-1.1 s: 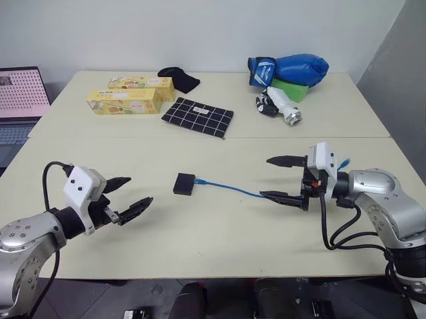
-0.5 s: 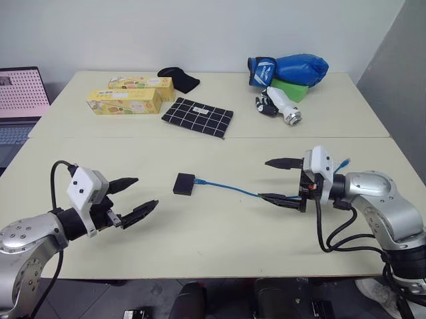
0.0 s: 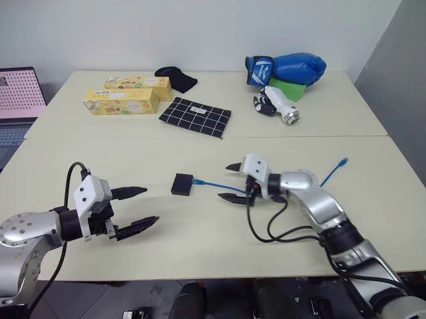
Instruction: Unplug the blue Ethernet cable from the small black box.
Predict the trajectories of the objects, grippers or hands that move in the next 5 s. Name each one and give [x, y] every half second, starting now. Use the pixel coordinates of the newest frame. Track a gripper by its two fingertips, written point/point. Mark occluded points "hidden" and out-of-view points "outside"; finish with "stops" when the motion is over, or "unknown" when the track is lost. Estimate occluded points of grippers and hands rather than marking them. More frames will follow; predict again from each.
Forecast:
small black box: [183, 184] [183, 184] [183, 184] [185, 175] [181, 183] [185, 187] [188, 193] [195, 196] [199, 199] [197, 199] [190, 195]
blue Ethernet cable: [274, 185] [274, 185] [274, 185] [274, 177] [272, 177] [275, 179] [277, 181] [282, 183] [286, 184] [293, 183] [307, 182]
left gripper: [147, 189]/[160, 217] [140, 186]/[153, 212] [134, 183]/[149, 206] [159, 182]/[171, 193] [180, 179]/[187, 187] [185, 184]/[190, 191] [189, 190]/[193, 196] [195, 193]/[198, 200] [199, 196]/[201, 204] [198, 195]/[200, 204] [190, 192]/[193, 200]
right gripper: [226, 167]/[218, 195] [209, 173]/[205, 189] [203, 177]/[202, 182] [206, 164]/[206, 169] [202, 168]/[203, 174] [206, 167]/[208, 183] [210, 165]/[213, 193] [213, 174]/[214, 200] [213, 185]/[212, 203] [223, 185]/[222, 195] [245, 172]/[246, 180]

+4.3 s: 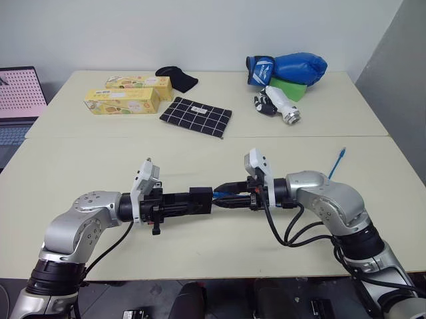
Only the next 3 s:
small black box: [200, 200] [193, 197] [186, 193] [175, 181] [151, 154] [140, 159] [133, 162]
blue Ethernet cable: [288, 184] [301, 183] [315, 181] [325, 181] stops
left gripper: [201, 197]/[202, 205] [193, 194]/[196, 202] [186, 191]/[189, 198] [175, 178]/[180, 186] [149, 152]/[159, 158] [132, 161]/[150, 165] [120, 173]/[143, 177]
right gripper: [214, 190]/[212, 201] [236, 177]/[236, 186] [259, 165]/[261, 171] [270, 154]/[271, 162] [248, 148]/[241, 166] [232, 161]/[227, 181] [224, 172]/[219, 192]

